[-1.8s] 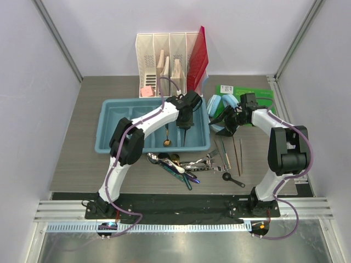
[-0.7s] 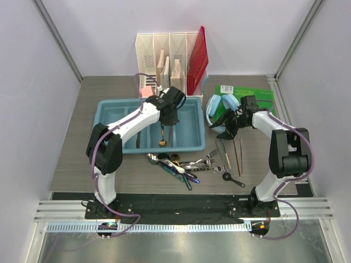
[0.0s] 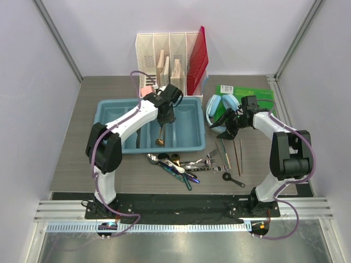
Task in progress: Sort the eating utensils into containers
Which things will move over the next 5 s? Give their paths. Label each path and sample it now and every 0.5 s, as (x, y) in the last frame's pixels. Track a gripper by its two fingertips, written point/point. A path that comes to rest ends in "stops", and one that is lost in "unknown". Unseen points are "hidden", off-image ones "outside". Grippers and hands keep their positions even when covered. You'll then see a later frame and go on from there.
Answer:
small gold spoon: (161, 133) (161, 133) (161, 133) (161, 133) (161, 133) (160, 132) (160, 125) (162, 128) (164, 132) stops
robot's left gripper: (165, 122)/(169, 122) (156, 126)/(160, 125) (157, 128)/(161, 128) (158, 129)/(162, 128) (162, 130)/(162, 130) (159, 131)/(159, 131) (160, 118)/(160, 118) (163, 123)/(163, 123) (161, 128)/(166, 128) (156, 116)/(163, 115) (150, 154)/(157, 152)

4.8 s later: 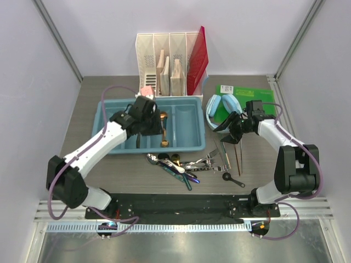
silver spoon with green handle: (164, 167) (164, 167) (164, 167) (164, 167) (164, 167) (162, 168) (148, 174) (138, 170) (138, 161) (143, 160) (149, 156)
robot's left gripper: (156, 133)/(163, 132) (152, 161)/(159, 158) (159, 170)/(167, 166) (158, 169)/(166, 165) (161, 171)/(168, 167) (165, 171)/(168, 169) (149, 181)/(150, 181) (137, 175)/(138, 174) (140, 164)/(141, 164) (140, 169)/(141, 169) (146, 161)/(148, 160)
robot's right gripper: (215, 131)/(221, 140) (211, 134)/(218, 143) (211, 135)/(218, 144) (211, 140)/(219, 148) (211, 140)/(219, 149) (211, 141)/(219, 149) (211, 139)/(218, 148) (210, 137)/(217, 146) (210, 135)/(217, 144) (208, 135)/(214, 144) (208, 134)/(214, 143)

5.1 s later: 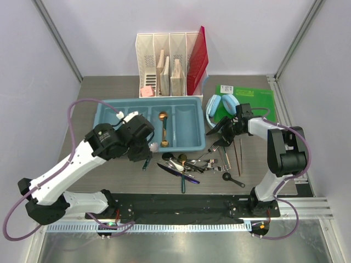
silver spoon with green handle: (150, 156) (157, 143) (164, 130) (166, 128) stops
robot's left gripper: (149, 156)/(151, 156) (152, 138)/(153, 138) (165, 125)/(166, 125) (162, 130)/(166, 130) (154, 122)/(160, 121) (150, 163)/(158, 160) (161, 169)/(169, 166) (160, 166)/(170, 162) (161, 159)/(171, 155) (167, 173)/(177, 168) (180, 178)/(190, 176)
robot's right gripper: (208, 134)/(214, 143) (207, 131)/(214, 140) (208, 128)/(214, 138) (208, 128)/(214, 137) (210, 127)/(216, 137) (217, 132)/(225, 141) (216, 131)/(226, 140) (210, 144)/(221, 151) (207, 134)/(217, 142) (205, 134)/(215, 142) (213, 146)/(221, 155)

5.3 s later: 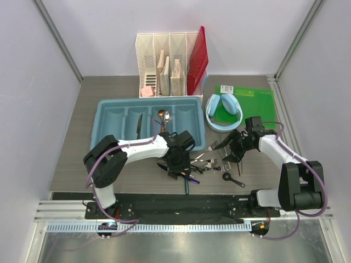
gold spoon with green handle: (185, 174) (185, 174) (187, 175) (187, 176) (184, 175) (169, 138) (166, 130) stops
robot's left gripper: (178, 178)/(188, 177) (179, 179)/(188, 179) (187, 180)/(189, 180) (189, 184)/(189, 184) (184, 178)/(184, 178) (163, 139)/(163, 139) (162, 130)/(163, 130) (162, 134)/(168, 134) (167, 136)/(175, 135) (164, 172)/(172, 169) (178, 175)/(187, 171)
robot's right gripper: (216, 149)/(223, 159) (216, 148)/(223, 158) (215, 149)/(223, 159) (215, 149)/(222, 159) (214, 144)/(222, 153) (215, 132)/(222, 142) (215, 131)/(222, 140) (215, 129)/(221, 139) (214, 129)/(221, 139) (211, 133)/(218, 144) (211, 138)/(219, 148)

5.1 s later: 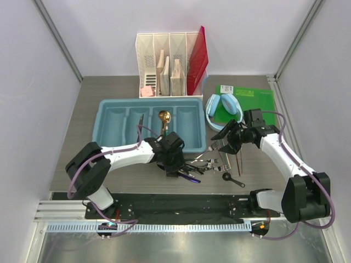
shiny blue knife: (179, 174) (179, 174) (179, 174) (179, 174) (179, 174) (179, 174) (176, 176) (170, 181) (167, 183) (164, 185) (156, 186)
robot's left gripper: (179, 176)/(187, 172) (180, 179)/(188, 175) (182, 188)/(188, 183) (179, 182)/(185, 177) (179, 180)/(186, 176) (179, 179)/(185, 175) (179, 178)/(185, 175) (170, 185)/(175, 181) (165, 187)/(168, 185) (165, 187)/(167, 186) (158, 187)/(160, 186)
robot's right gripper: (212, 139)/(219, 149) (214, 154)/(222, 163) (216, 160)/(224, 169) (215, 163)/(224, 171) stops

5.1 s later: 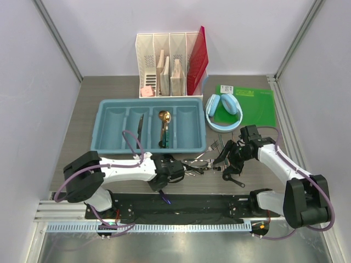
shiny blue knife: (155, 186) (152, 181) (155, 163) (139, 137) (128, 120) (134, 121) (139, 128) (138, 131) stops
robot's left gripper: (157, 187)/(158, 186) (151, 184)/(152, 183) (155, 168)/(156, 167) (140, 135)/(141, 134) (127, 123)/(128, 123) (136, 126)/(138, 126) (139, 133)/(140, 133) (136, 121)/(144, 121) (153, 164)/(159, 161) (165, 170)/(173, 165) (161, 174)/(168, 168)
robot's right gripper: (214, 163)/(223, 171) (214, 161)/(223, 170) (214, 160)/(223, 168) (213, 154)/(222, 162) (212, 150)/(221, 159) (210, 143)/(219, 152) (213, 136)/(222, 146) (217, 126)/(227, 136) (222, 129)/(231, 139) (223, 139)/(232, 149) (222, 144)/(232, 154)

